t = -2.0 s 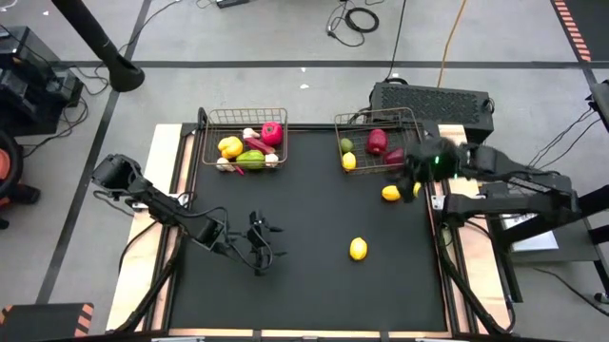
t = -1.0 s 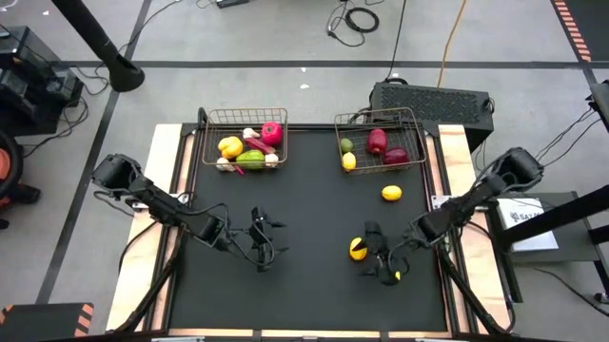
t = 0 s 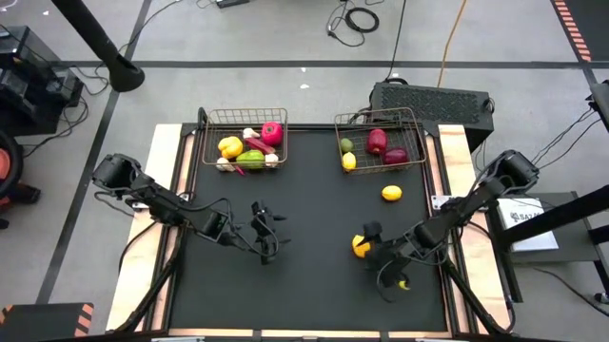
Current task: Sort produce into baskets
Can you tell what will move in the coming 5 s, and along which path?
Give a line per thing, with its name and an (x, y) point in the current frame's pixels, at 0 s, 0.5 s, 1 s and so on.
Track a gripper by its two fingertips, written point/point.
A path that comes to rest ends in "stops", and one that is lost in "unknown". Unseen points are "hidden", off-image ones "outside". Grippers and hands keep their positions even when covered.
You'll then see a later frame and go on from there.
yellow lemon: (362, 246) (362, 240) (360, 243) (360, 244) (360, 225) (358, 193) (357, 161) (364, 145) (378, 139) (392, 134) (393, 135)
right gripper: (355, 246)/(364, 265) (367, 235)/(365, 255) (367, 235)/(358, 248) (367, 237)/(357, 249) (367, 220)/(357, 231) (366, 189)/(354, 198) (365, 159)/(350, 165) (370, 142)/(357, 151) (380, 135)/(370, 149) (389, 128)/(383, 147) (385, 176)/(378, 194)

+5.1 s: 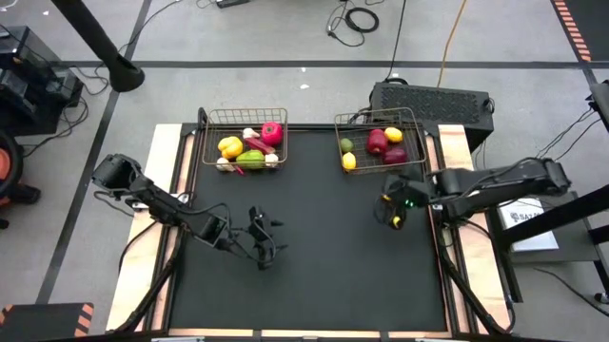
yellow lemon: (391, 193) (391, 191) (395, 185) hidden hidden hidden hidden hidden (362, 162) hidden hidden
left gripper: (285, 223)/(288, 245) (285, 220)/(289, 241) (285, 219)/(289, 241) (285, 219)/(288, 241) (285, 219)/(288, 241) (285, 218)/(288, 240) (285, 218)/(288, 240) (285, 218)/(289, 240) (289, 212)/(294, 235) (292, 203)/(298, 225) (293, 194)/(300, 216)
right gripper: (384, 185)/(377, 203) (394, 185)/(378, 191) (402, 181)/(384, 185) (404, 180)/(385, 182) (404, 180)/(386, 181) (401, 181)/(386, 181) (397, 181)/(383, 181) (393, 182)/(379, 182) (378, 170)/(363, 169) (374, 158)/(359, 157) (381, 151)/(367, 152)

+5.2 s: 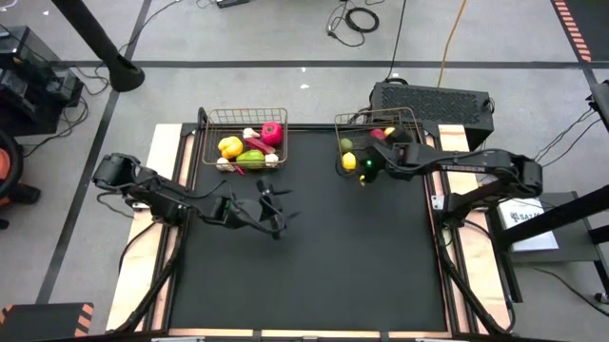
left gripper: (293, 190)/(301, 212) (287, 194)/(296, 214) (277, 199)/(285, 218) (260, 197)/(269, 215) (241, 192)/(253, 207) (234, 187)/(245, 203) (229, 184)/(240, 200) (234, 187)/(243, 201) (244, 200)/(249, 208) (252, 218)/(252, 219) (252, 223)/(252, 224)
right gripper: (384, 148)/(370, 150) (381, 156)/(366, 156) (379, 159)/(364, 159) (379, 157)/(364, 158) (379, 156)/(363, 156) (379, 156)/(363, 156) (380, 156)/(362, 156) (381, 156)/(361, 157) (365, 187)/(352, 188) (346, 233)/(346, 235) (356, 232)/(356, 234)

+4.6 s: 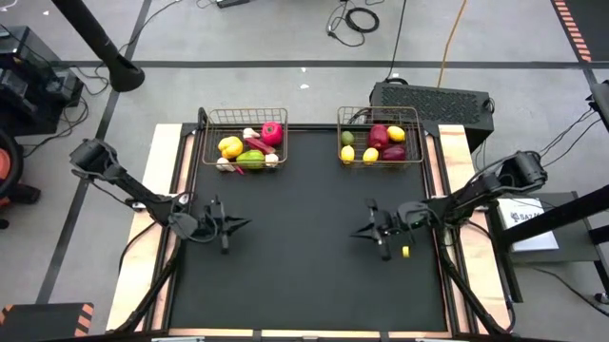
left gripper: (251, 219)/(251, 221) (252, 223)/(252, 225) (251, 223)/(251, 224) (250, 217)/(250, 218) (247, 212)/(247, 213) (243, 207)/(243, 209) (239, 203)/(239, 205) stops
right gripper: (349, 234)/(349, 236) (357, 231)/(357, 233) (365, 226)/(365, 228) (372, 223)/(372, 225) (379, 220)/(379, 222) stops

